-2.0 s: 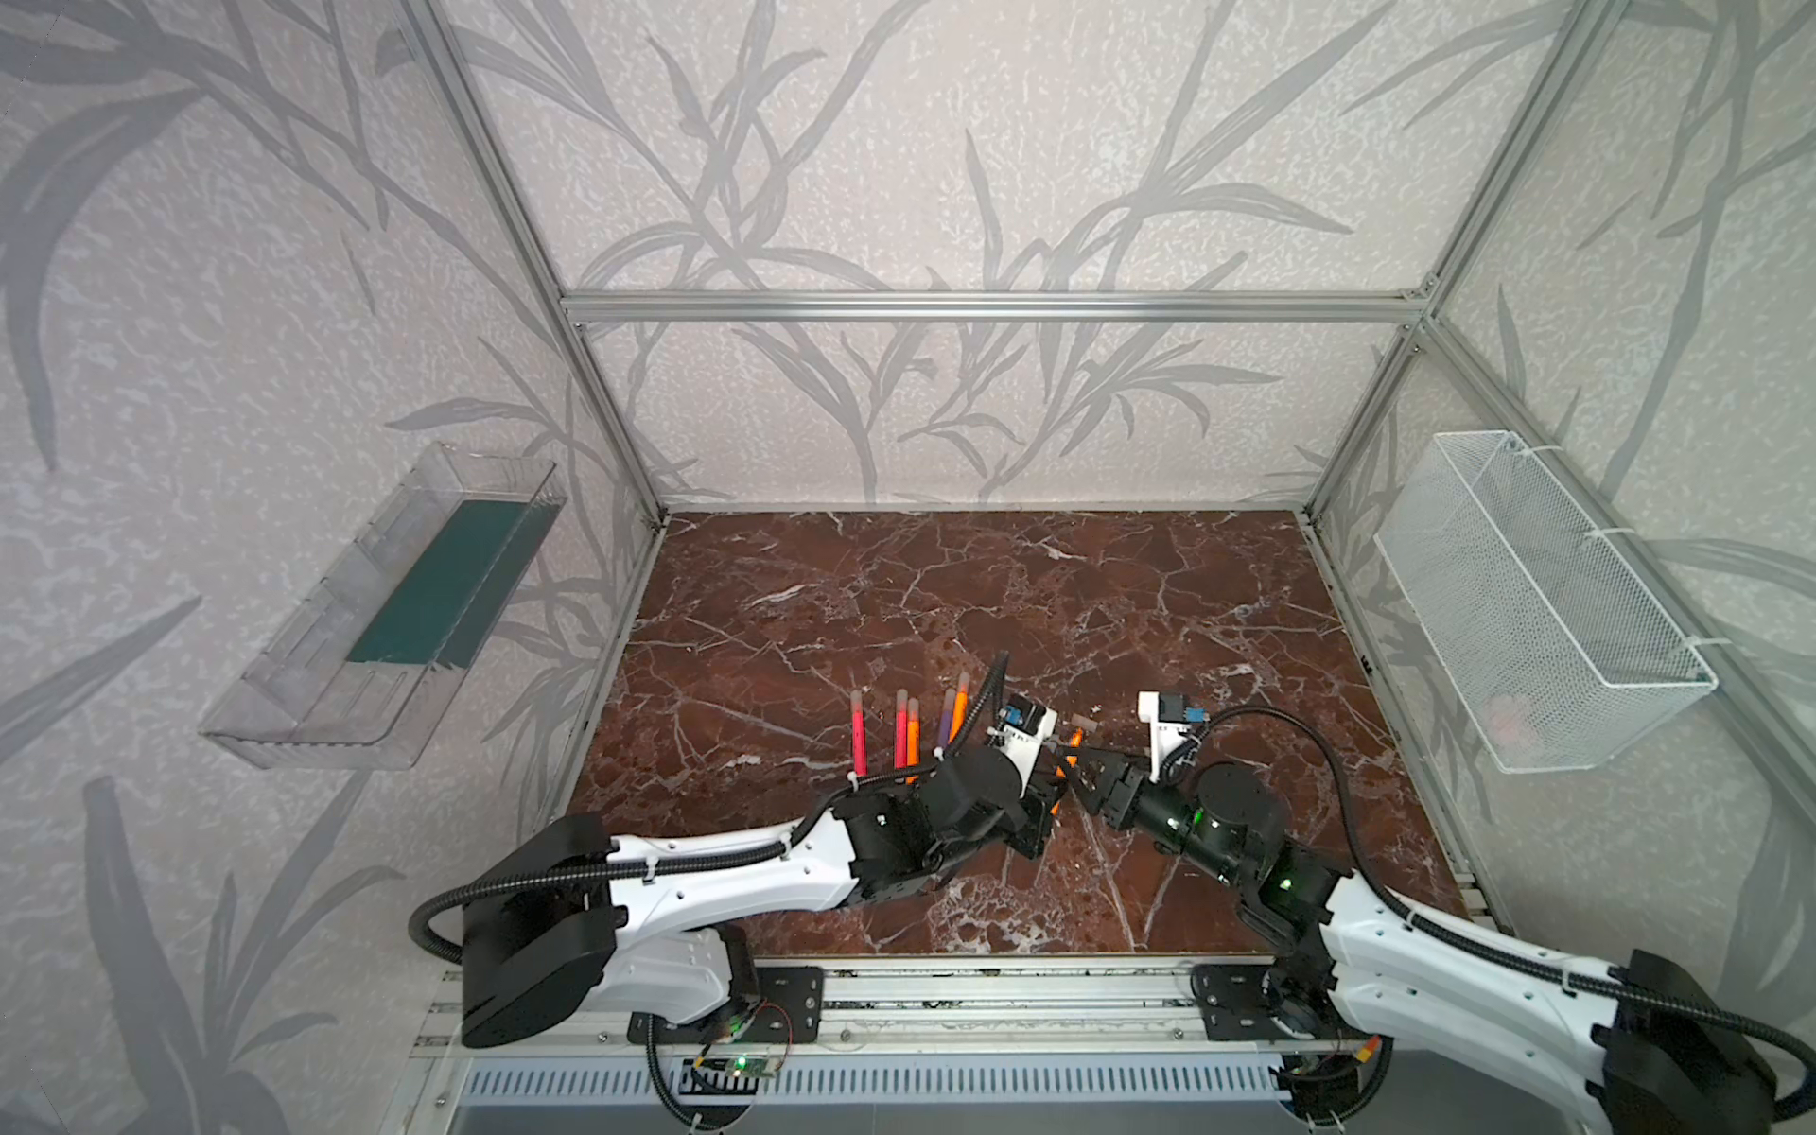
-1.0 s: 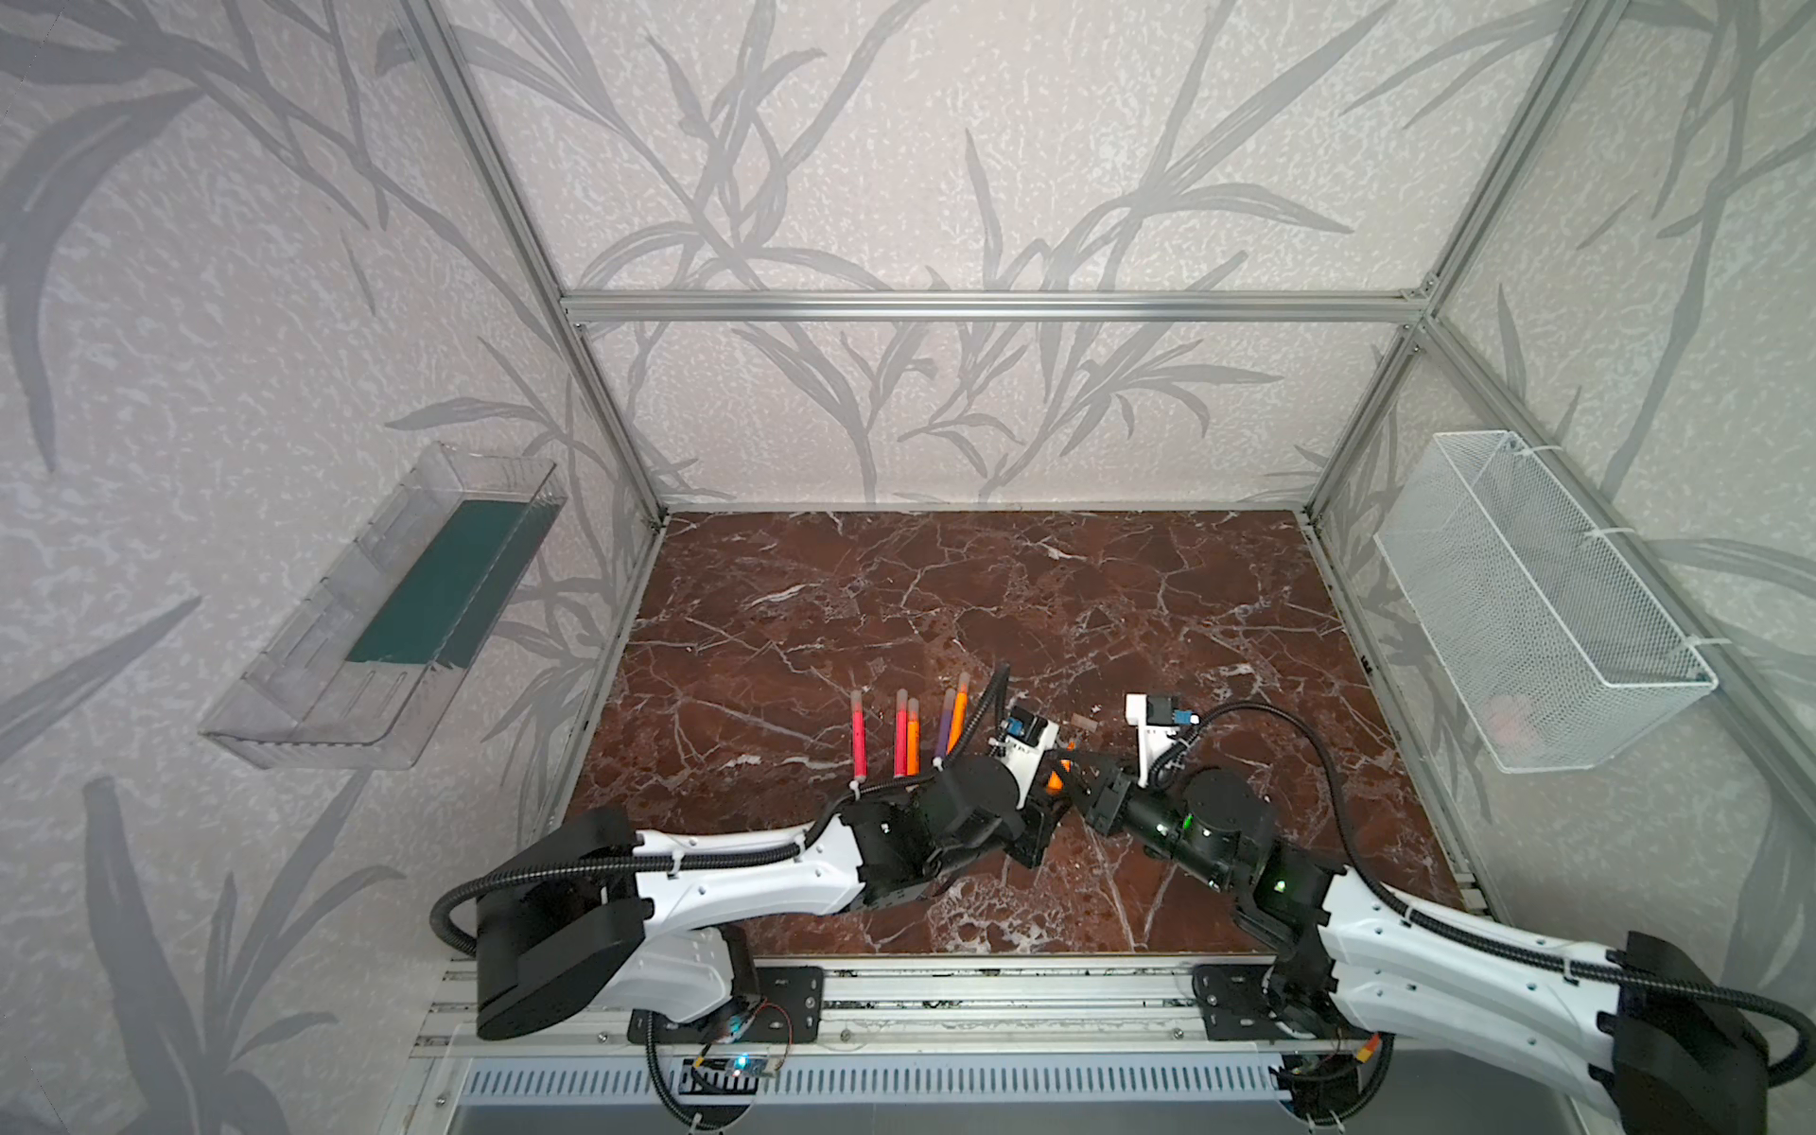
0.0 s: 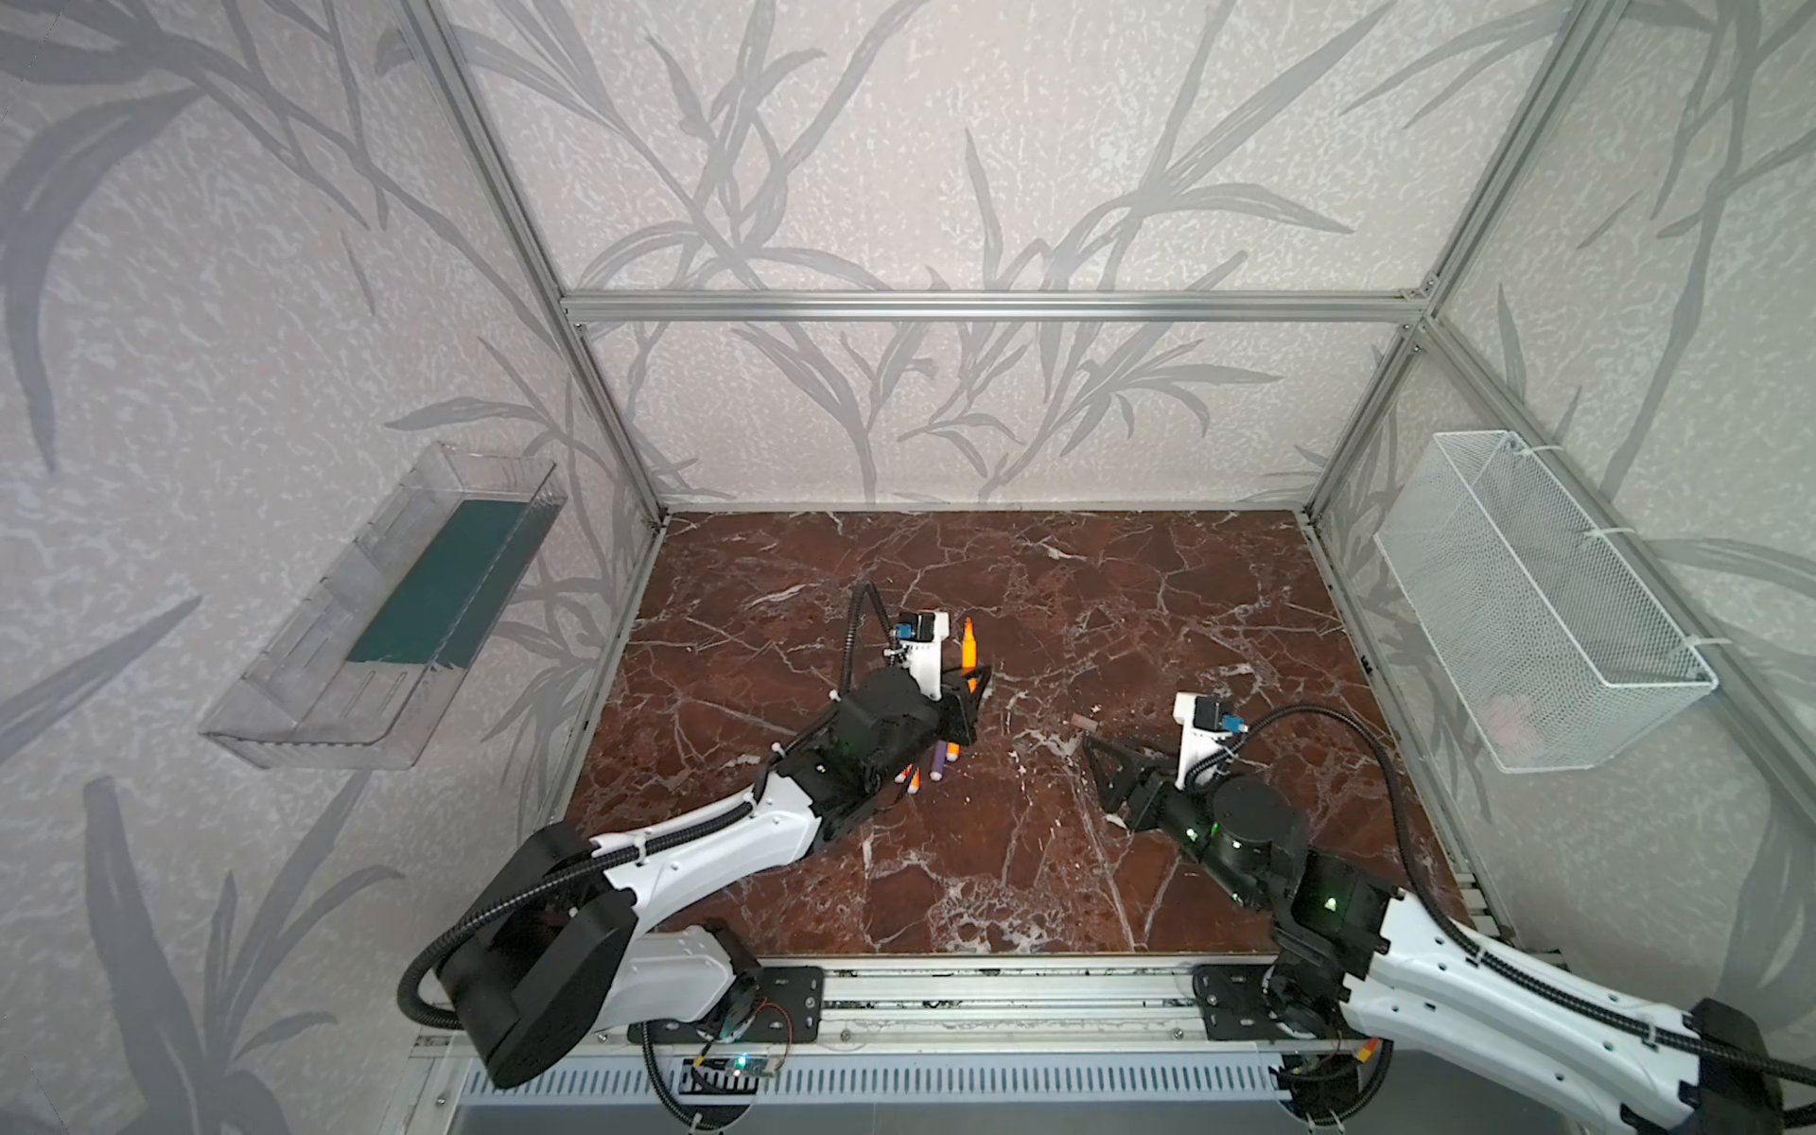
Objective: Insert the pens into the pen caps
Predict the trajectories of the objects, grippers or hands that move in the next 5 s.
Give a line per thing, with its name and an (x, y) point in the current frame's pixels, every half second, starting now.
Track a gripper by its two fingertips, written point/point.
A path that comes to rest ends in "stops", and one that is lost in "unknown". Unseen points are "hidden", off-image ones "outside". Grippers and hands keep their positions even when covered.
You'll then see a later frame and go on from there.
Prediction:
orange pen: (968, 670) (999, 724) (995, 734) (993, 741) (992, 742) (986, 746) stops
left gripper: (990, 670)/(979, 687) (1024, 721)/(1010, 743) (1024, 734)/(1007, 754) (1024, 743)/(1004, 761) (1021, 744)/(1001, 764) (1016, 749)/(996, 767) stops
right gripper: (1084, 738)/(1093, 763) (1081, 772)/(1087, 797) (1062, 772)/(1069, 797) (1044, 741)/(1051, 767) (1040, 707)/(1043, 733) (1036, 698)/(1039, 724) (1040, 679)/(1042, 704) (1049, 657)/(1055, 680) (1048, 652)/(1061, 672) (1056, 655)/(1074, 674) (1064, 651)/(1084, 670)

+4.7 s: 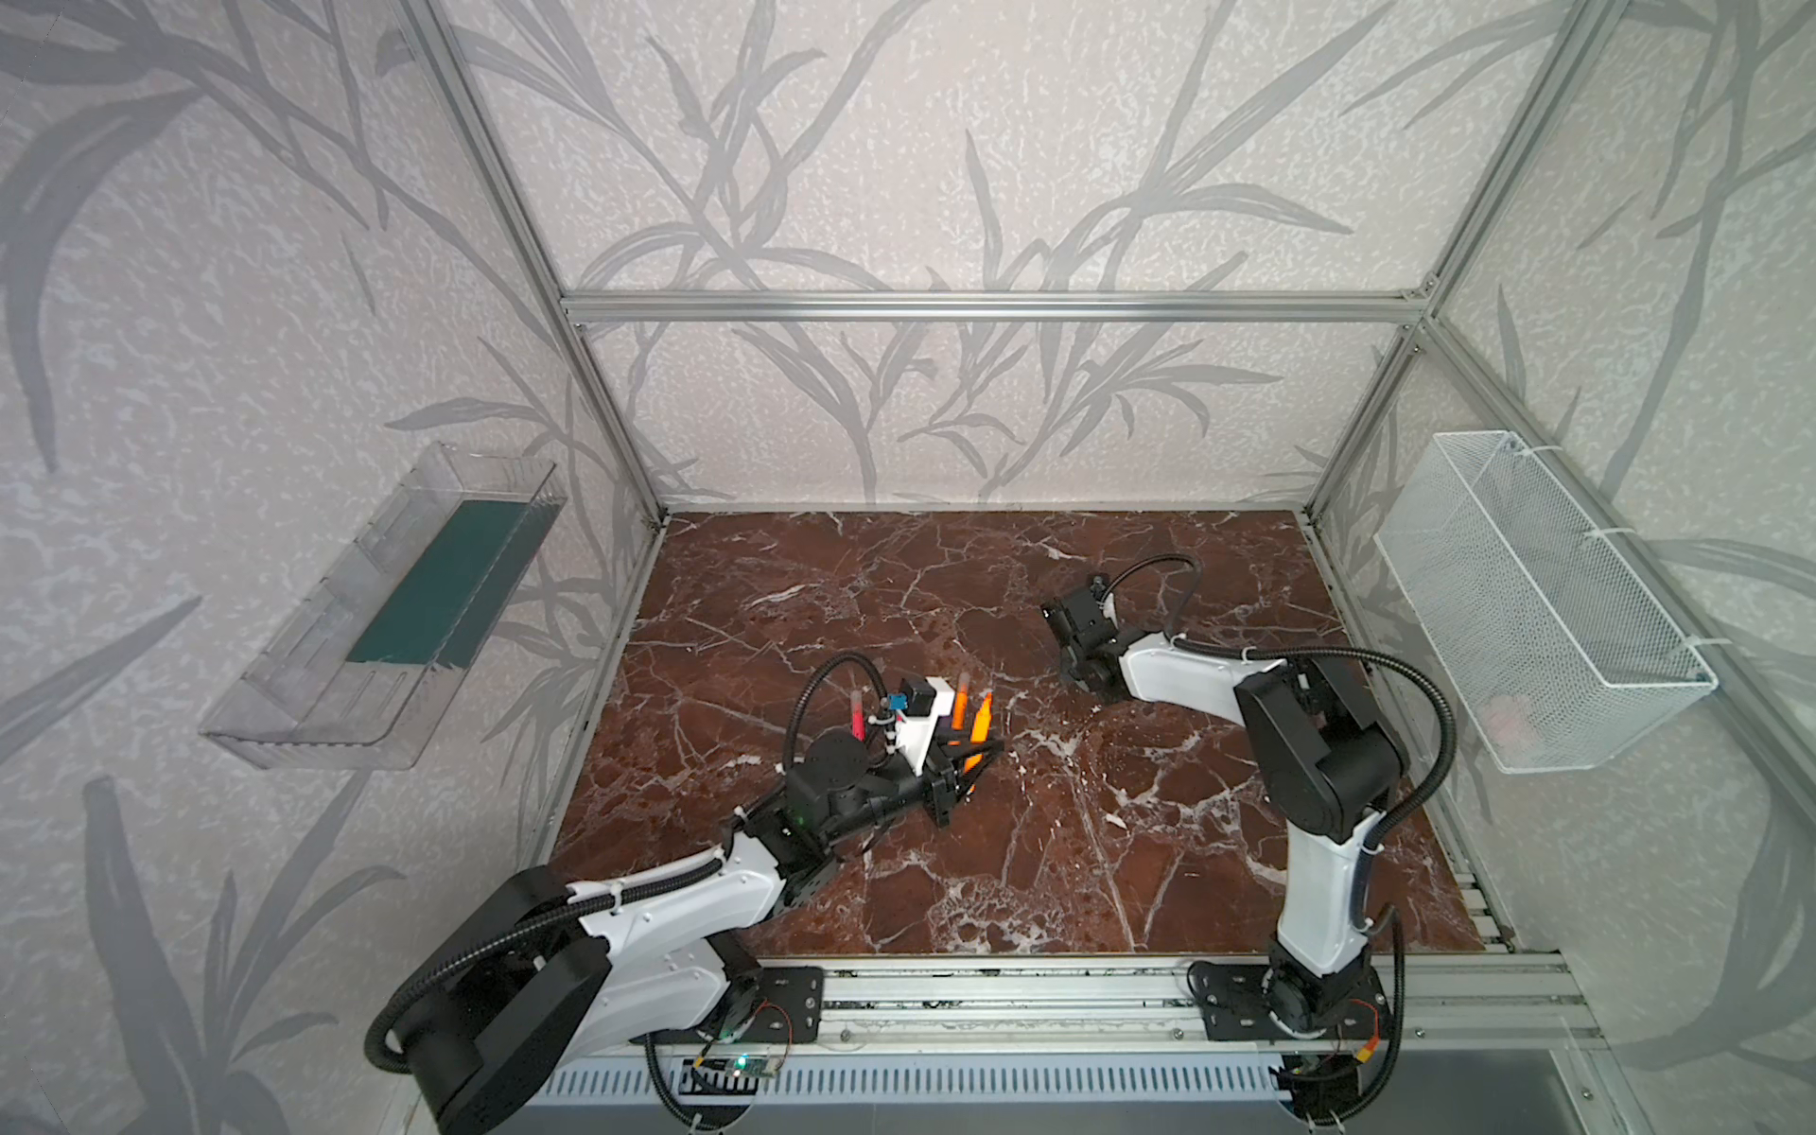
translucent pen cap: (1078, 672) (1078, 672) (1078, 672) (1078, 672) (1080, 670) (1081, 667) (1082, 667) (1084, 659) (1066, 630) (1029, 645) (1024, 660)
right gripper: (1064, 661)/(1084, 681) (1064, 645)/(1084, 662) (1066, 651)/(1086, 666) (1076, 669)/(1096, 683) (1078, 665)/(1097, 678) (1078, 655)/(1095, 667) (1079, 656)/(1095, 667) (1083, 649)/(1093, 661) (1070, 616)/(1074, 630) (1027, 631)/(1032, 645) (1026, 648)/(1029, 662)

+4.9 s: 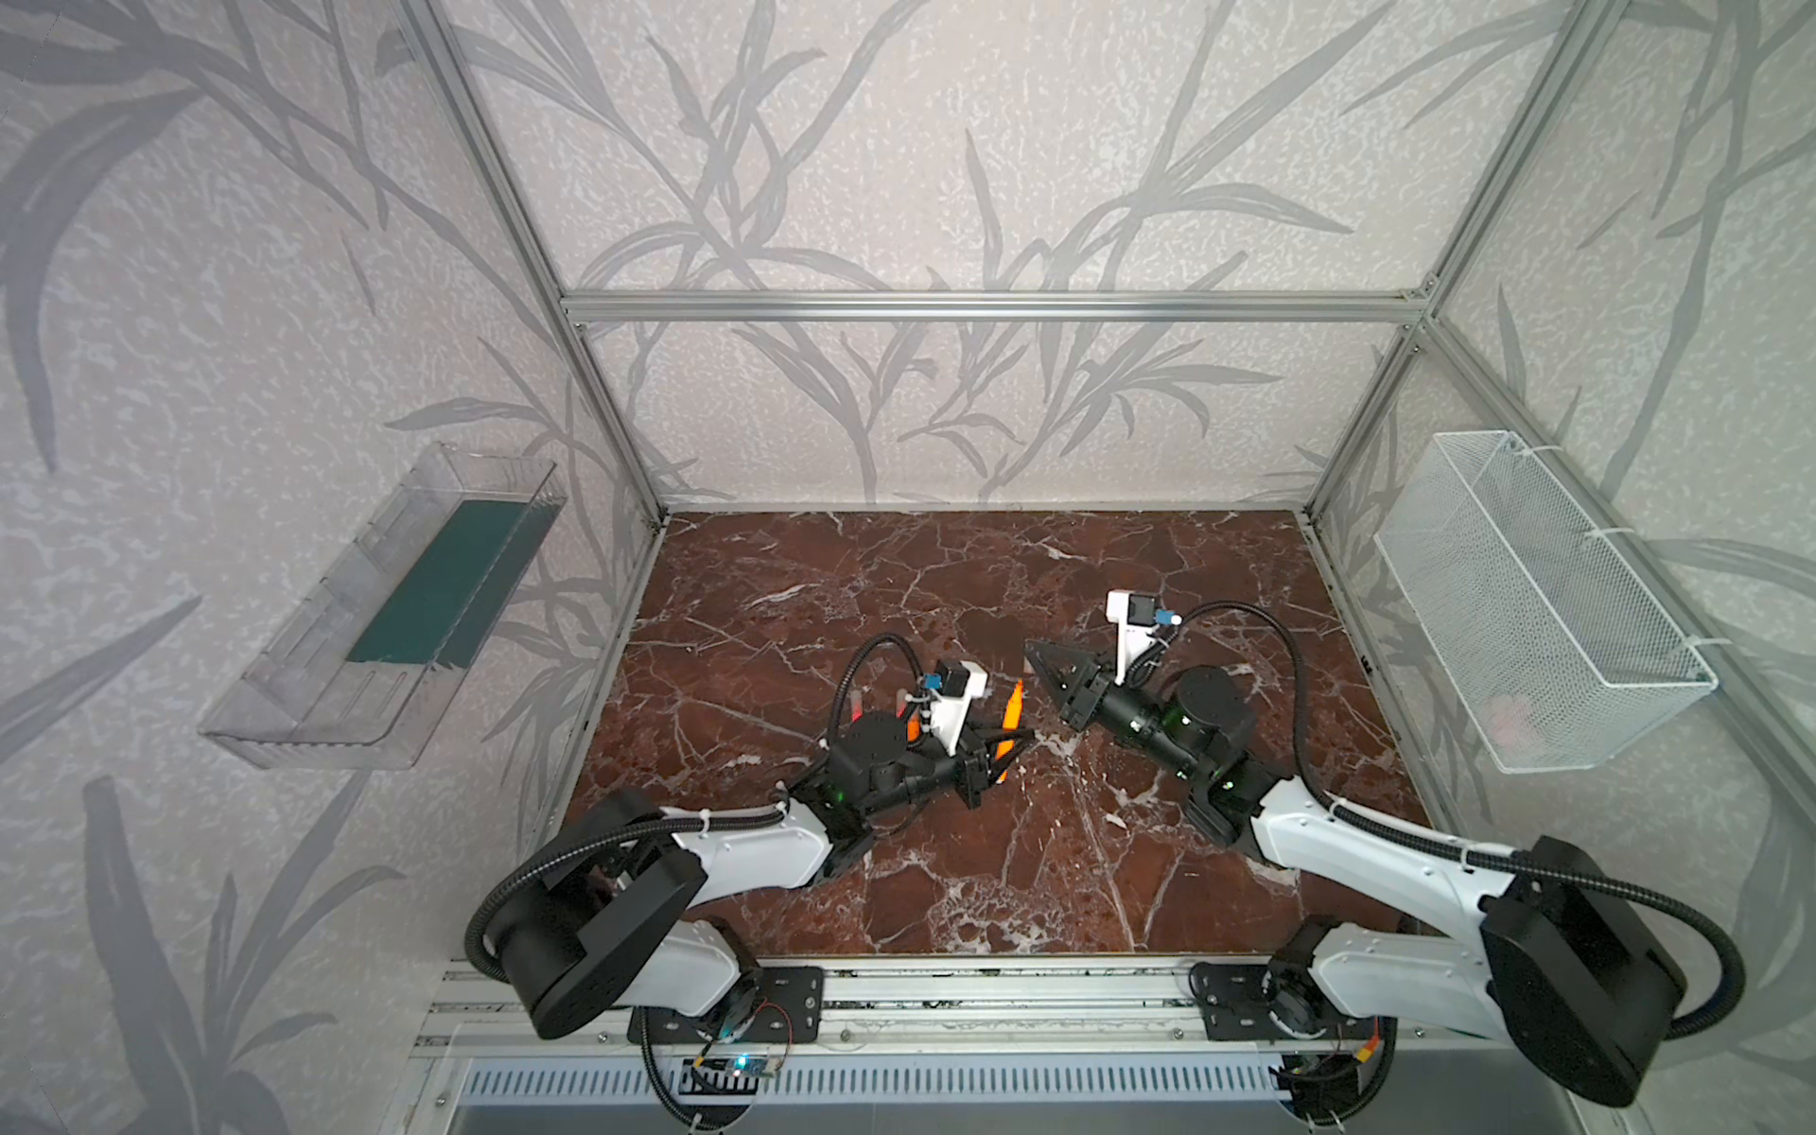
right gripper: (1027, 647)/(1030, 661) (1021, 653)/(1024, 667) (1018, 663)/(1023, 679) (1022, 679)/(1028, 697) (1036, 704)/(1044, 723) (1034, 684)/(1038, 709) (1005, 666)/(1012, 700) (987, 670)/(996, 701) (996, 665)/(1003, 694) (1004, 660)/(1010, 687) (1013, 665)/(1019, 691)

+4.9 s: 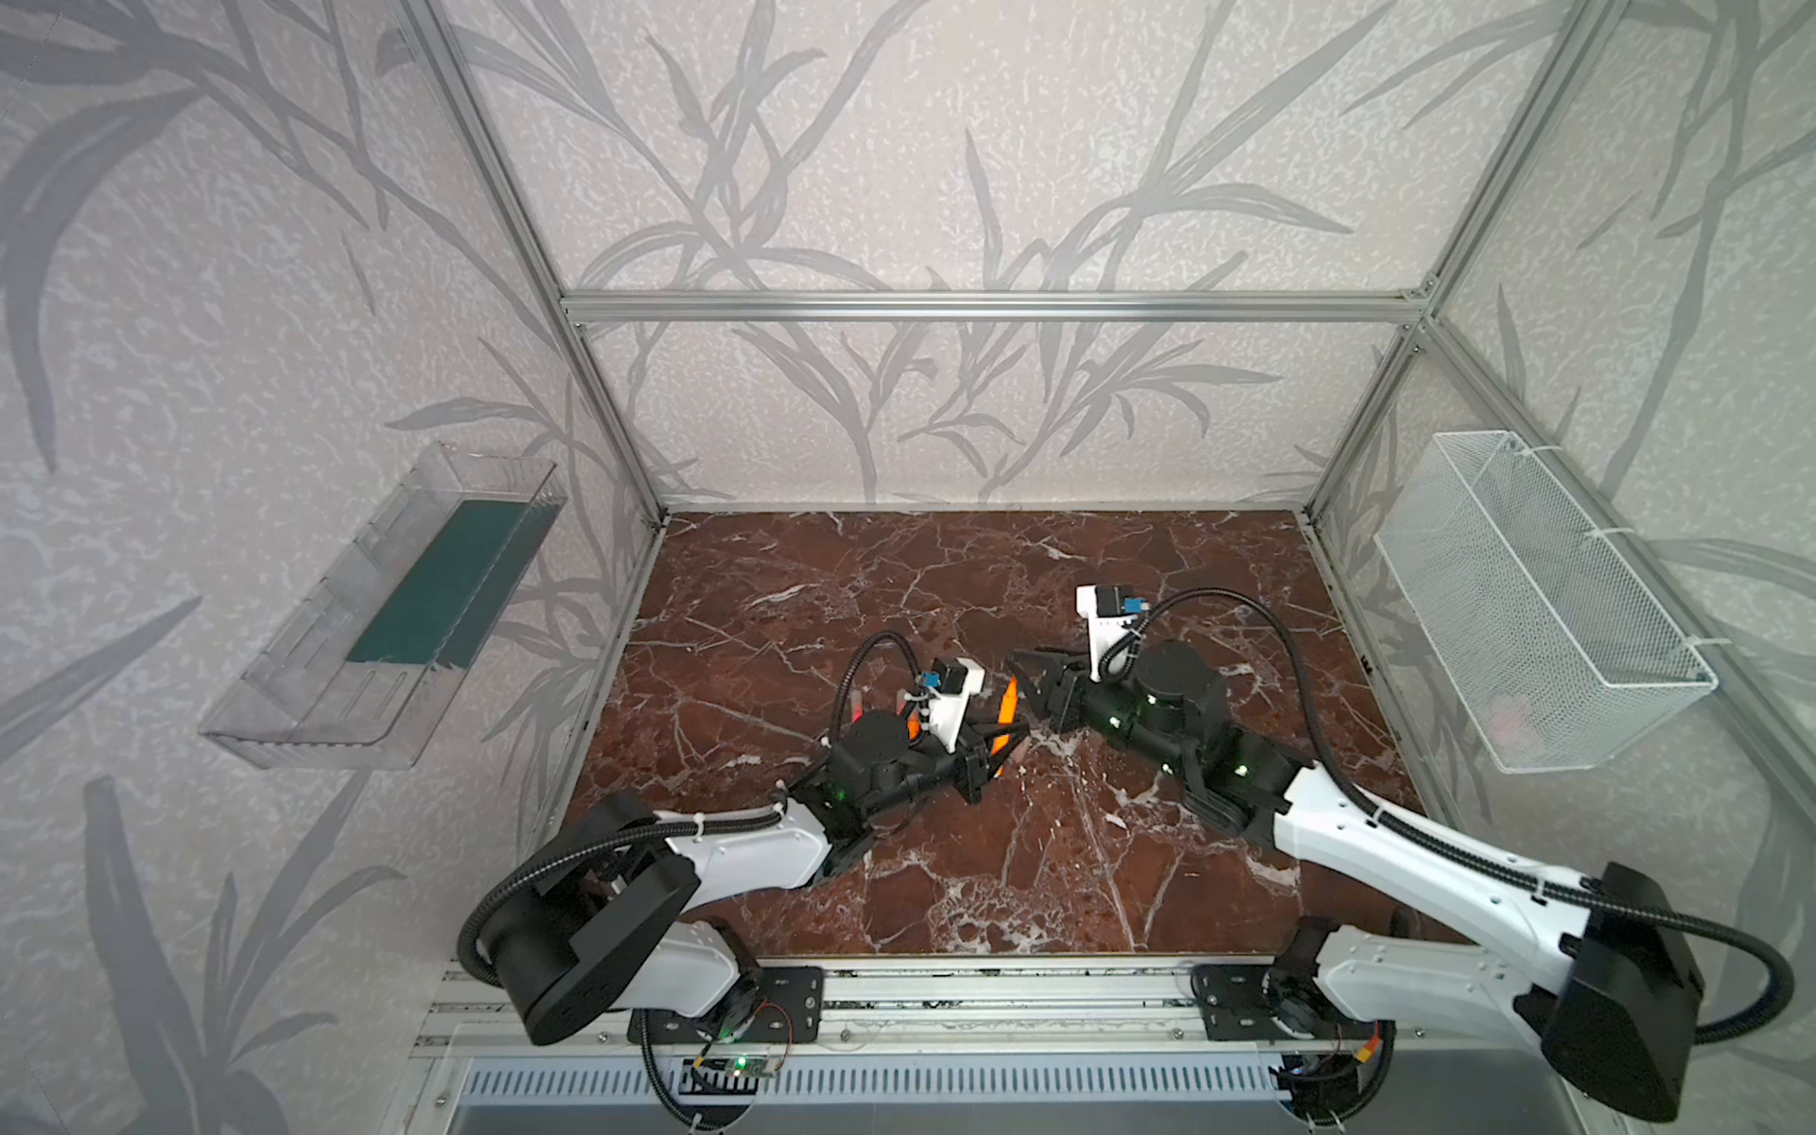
orange pen: (1002, 729) (948, 700) (909, 693) (902, 696) stops
left gripper: (1027, 726)/(1013, 746) (971, 697)/(959, 717) (929, 690)/(918, 710) (922, 690)/(913, 712) stops
right gripper: (1010, 655)/(1016, 681) (1026, 705)/(1031, 732) (989, 755)/(1006, 783) (973, 764)/(990, 792) (985, 755)/(1005, 782) (978, 742)/(1000, 762) (967, 728)/(990, 747) (963, 734)/(984, 752) (959, 749)/(979, 766) (967, 762)/(986, 781) (982, 773)/(1000, 791)

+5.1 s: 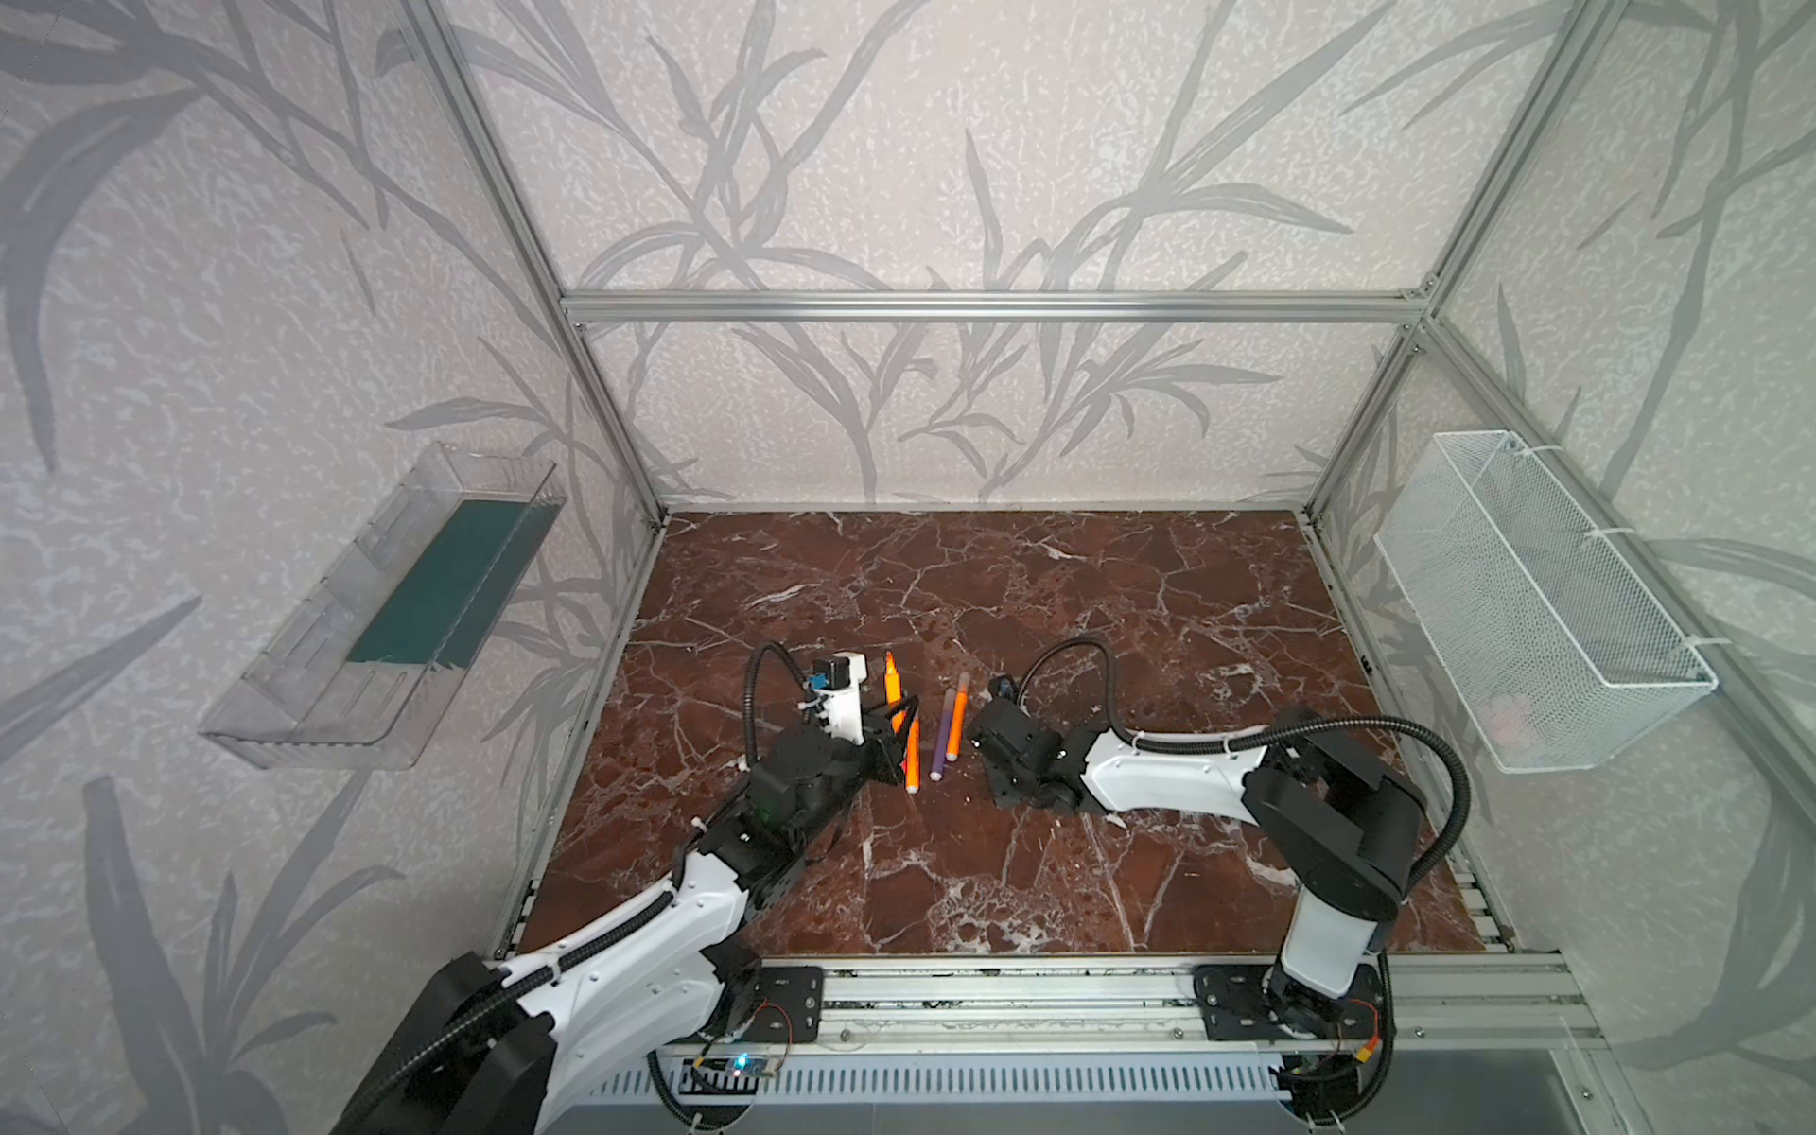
orange pen: (894, 701) (894, 701) (910, 711) (959, 741) stops
translucent pen cap: hidden hidden hidden (1002, 675) (996, 675) (990, 675) (984, 675) (979, 675) (975, 681) (976, 697) (973, 698)
left gripper: (917, 698)/(905, 718) (914, 698)/(905, 718) (935, 709)/(924, 728) (987, 741)/(970, 761) stops
right gripper: (985, 775)/(1002, 792) (977, 775)/(991, 792) (989, 777)/(998, 789) (1004, 666)/(1007, 683) (998, 660)/(1002, 676) (991, 662)/(996, 677) (984, 664)/(989, 678) (977, 664)/(983, 678) (972, 670)/(978, 684) (976, 696)/(982, 712) (998, 702)/(1009, 732)

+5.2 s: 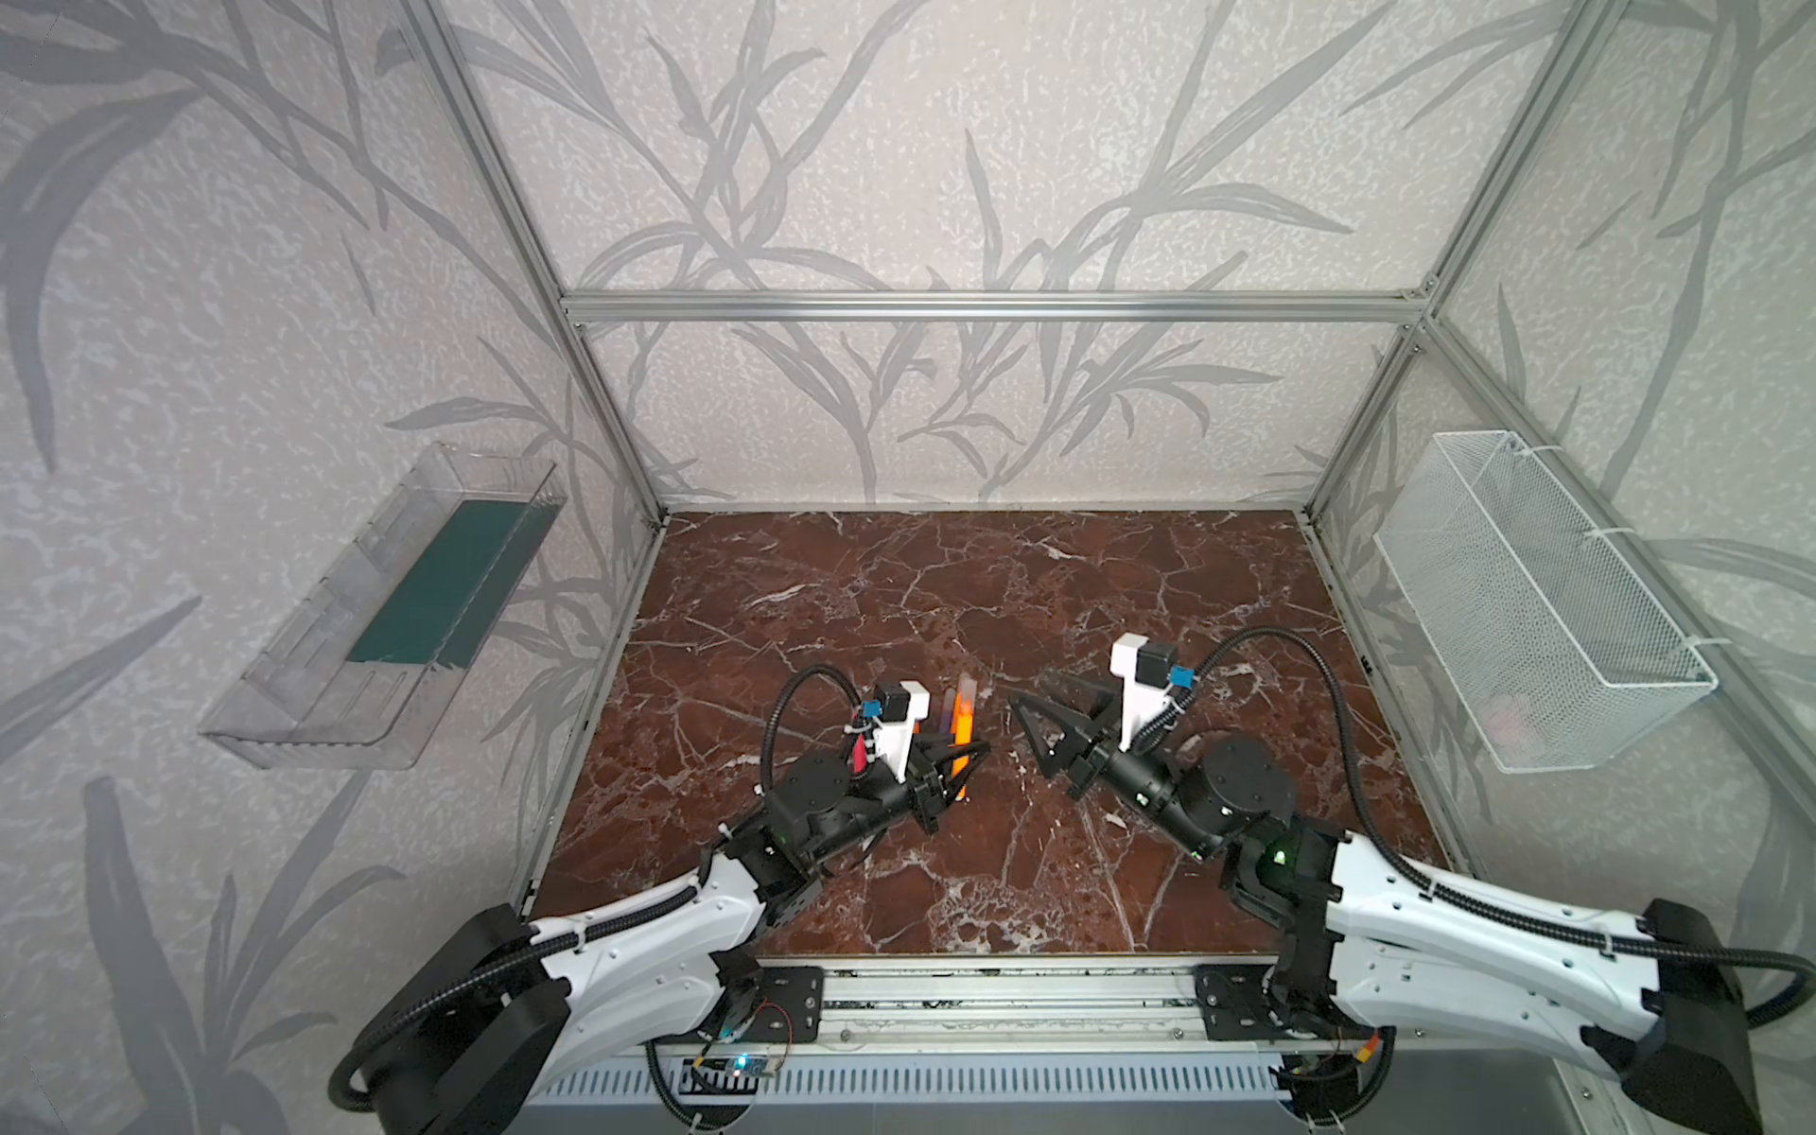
orange pen: (962, 746) (965, 746) (965, 749) (967, 750) (971, 751) (974, 753) (978, 753) (976, 764) (975, 768) (979, 760) (945, 698)
translucent pen cap: (968, 692) (973, 692) hidden hidden hidden hidden hidden hidden hidden hidden (942, 653)
left gripper: (990, 746)/(973, 766) (987, 746)/(973, 766) (982, 741)/(973, 763) (983, 746)/(971, 765) (984, 753)/(969, 767) (987, 759)/(969, 769) (990, 759)/(972, 767) (994, 761)/(978, 778) (996, 760)/(981, 782) (996, 755)/(979, 775) (968, 692)/(956, 712)
right gripper: (1013, 692)/(1027, 735) (953, 695)/(973, 724) (945, 681)/(962, 712) (953, 681)/(969, 713) (963, 681)/(978, 714) (972, 685)/(987, 718) (979, 691)/(992, 722) (980, 695)/(991, 728) (983, 703)/(990, 737) (990, 712)/(990, 746) (1053, 715)/(1050, 760)

